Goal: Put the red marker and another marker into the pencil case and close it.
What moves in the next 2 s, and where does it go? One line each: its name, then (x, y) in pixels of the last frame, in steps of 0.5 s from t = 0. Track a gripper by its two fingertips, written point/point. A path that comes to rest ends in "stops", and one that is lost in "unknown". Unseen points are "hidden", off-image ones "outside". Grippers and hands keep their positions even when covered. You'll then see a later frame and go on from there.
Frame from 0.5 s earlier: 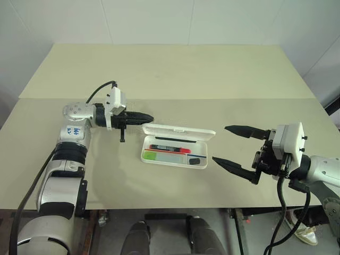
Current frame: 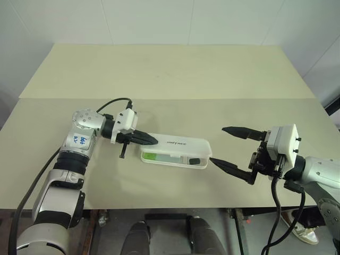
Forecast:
left gripper: (158, 141)/(157, 143) (164, 149)/(163, 150) (164, 148)/(163, 150) (153, 140)/(153, 149) (146, 123)/(146, 150)

